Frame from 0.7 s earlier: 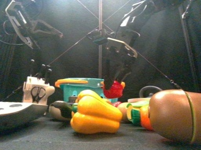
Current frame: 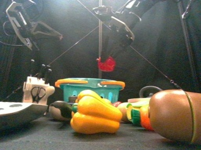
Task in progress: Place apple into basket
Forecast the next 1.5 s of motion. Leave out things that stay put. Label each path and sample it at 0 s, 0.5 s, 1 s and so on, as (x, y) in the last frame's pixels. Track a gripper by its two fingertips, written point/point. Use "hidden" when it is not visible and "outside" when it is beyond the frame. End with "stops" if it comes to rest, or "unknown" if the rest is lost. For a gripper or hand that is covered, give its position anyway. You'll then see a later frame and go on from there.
red toy apple: (107, 64) (99, 69) (99, 82) (99, 93)
right gripper: (102, 62)/(111, 60) (95, 66)/(103, 66) (94, 78)/(103, 78) (94, 88)/(102, 88)

